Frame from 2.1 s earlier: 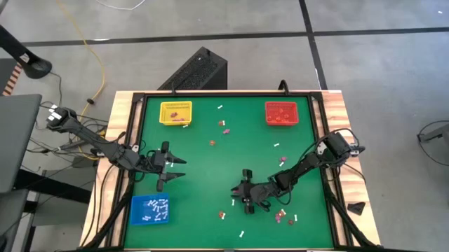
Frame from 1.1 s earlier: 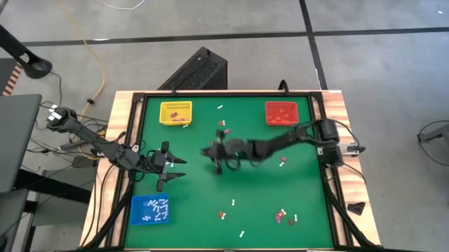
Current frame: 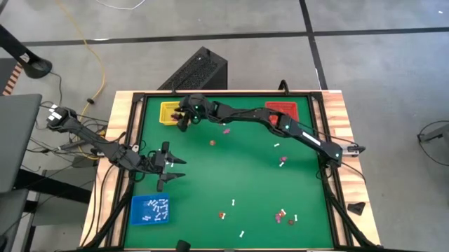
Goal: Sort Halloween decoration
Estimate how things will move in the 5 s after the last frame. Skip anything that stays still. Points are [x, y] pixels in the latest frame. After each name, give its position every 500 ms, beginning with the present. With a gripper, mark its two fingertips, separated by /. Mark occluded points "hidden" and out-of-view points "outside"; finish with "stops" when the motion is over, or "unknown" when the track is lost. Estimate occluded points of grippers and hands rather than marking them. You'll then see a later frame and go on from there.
robot's left gripper: [186, 164]/[185, 174] [187, 164]/[186, 174] [192, 165]/[193, 174] [215, 159]/[217, 168] [215, 132]/[220, 139] [214, 140]/[220, 146] [214, 146]/[216, 148] [217, 142]/[217, 142] [216, 145]/[218, 150] [213, 147]/[215, 153] [213, 149]/[214, 152]
robot's right gripper: [173, 115]/[176, 109] [217, 122]/[218, 114] [251, 164]/[249, 155] [262, 177]/[261, 170] [273, 181]/[271, 174] [274, 185]/[272, 179] [274, 185]/[272, 179] [272, 181]/[271, 174] stops

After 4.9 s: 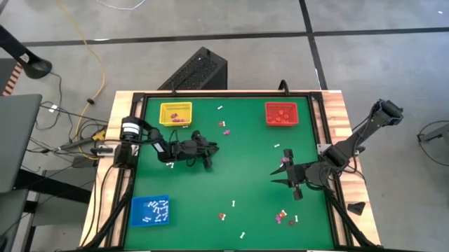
white bone decoration: [168, 164] [168, 164] [168, 164] [168, 164] [168, 164] [168, 164] hidden hidden hidden [159, 179] [159, 179]
robot's left gripper: [213, 149]/[214, 152] [222, 143]/[223, 146] [256, 124]/[258, 127] [279, 108]/[281, 111] [279, 106]/[282, 113] [230, 108]/[232, 116] [196, 146]/[196, 154] [170, 163]/[172, 169] [172, 163]/[175, 169] [172, 162]/[174, 168] [173, 165]/[173, 165]
robot's right gripper: [272, 181]/[270, 175] [272, 181]/[270, 175] [270, 177]/[269, 170] [269, 172]/[269, 165] [269, 172]/[269, 165] [270, 173]/[269, 167] [269, 173]/[269, 167] [263, 171]/[263, 165] stops

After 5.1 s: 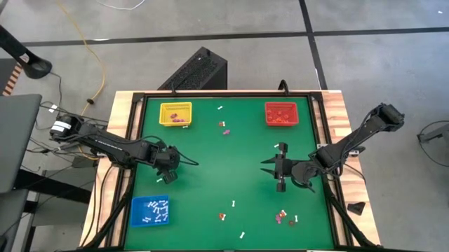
robot's left gripper: [173, 165]/[173, 165] [179, 167]/[179, 167] [176, 162]/[175, 167] [175, 165]/[173, 168] [178, 168]/[178, 168] [168, 197]/[168, 197] [161, 204]/[161, 206] [167, 203]/[168, 208] [220, 208]/[218, 214] [235, 203]/[231, 207] [236, 201]/[232, 206]

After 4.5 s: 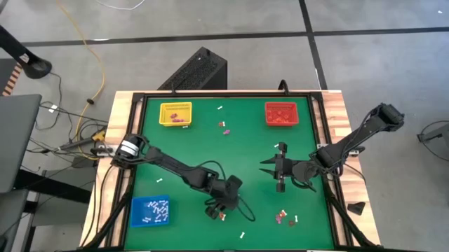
robot's left gripper: [235, 203]/[231, 207] [236, 201]/[232, 206] [237, 203]/[233, 207] [232, 202]/[229, 205] [230, 203]/[229, 203] [212, 194]/[212, 194] [164, 206]/[164, 206] [164, 198]/[164, 202] [205, 178]/[204, 183] [215, 105]/[217, 107] [224, 104]/[226, 106]

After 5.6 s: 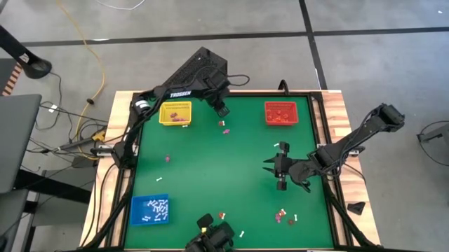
robot's left gripper: [220, 104]/[221, 107] [219, 105]/[220, 107] [218, 107]/[219, 110] [218, 111]/[218, 111] [205, 122]/[205, 122] [171, 172]/[171, 172] [153, 205]/[153, 205] [170, 199]/[170, 199] [193, 181]/[193, 181] [211, 183]/[211, 183] [211, 183]/[211, 183]
robot's right gripper: [263, 168]/[264, 162] [263, 168]/[264, 162] [263, 168]/[264, 162] [263, 168]/[264, 162] [263, 169]/[264, 163] [263, 169]/[263, 163] [260, 169]/[261, 163] [259, 170]/[260, 164] [263, 182]/[264, 176] [271, 150]/[274, 147] [274, 144]/[278, 142]

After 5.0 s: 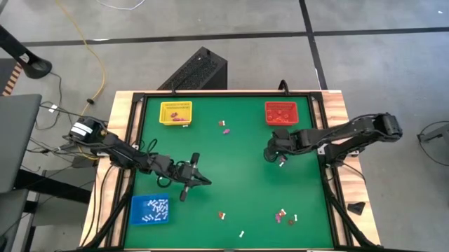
white bone decoration: hidden hidden hidden hidden hidden [216, 189] [188, 195] [160, 201] stops
robot's left gripper: [211, 183]/[211, 183] [211, 184]/[211, 184] [211, 183]/[211, 183] [211, 183]/[211, 183] [211, 179]/[211, 179] [198, 156]/[198, 156] [185, 151]/[185, 151] [184, 152]/[184, 152] [189, 149]/[189, 149] [190, 148]/[190, 148] [191, 185]/[191, 185]
robot's right gripper: [274, 144]/[278, 142] [276, 145]/[280, 142] [274, 146]/[278, 143] [275, 147]/[276, 147] [249, 163]/[249, 163] [215, 195]/[215, 194] [169, 208]/[169, 207] [163, 204]/[162, 200] [193, 204]/[192, 198] [241, 177]/[241, 173] [277, 211]/[278, 207]

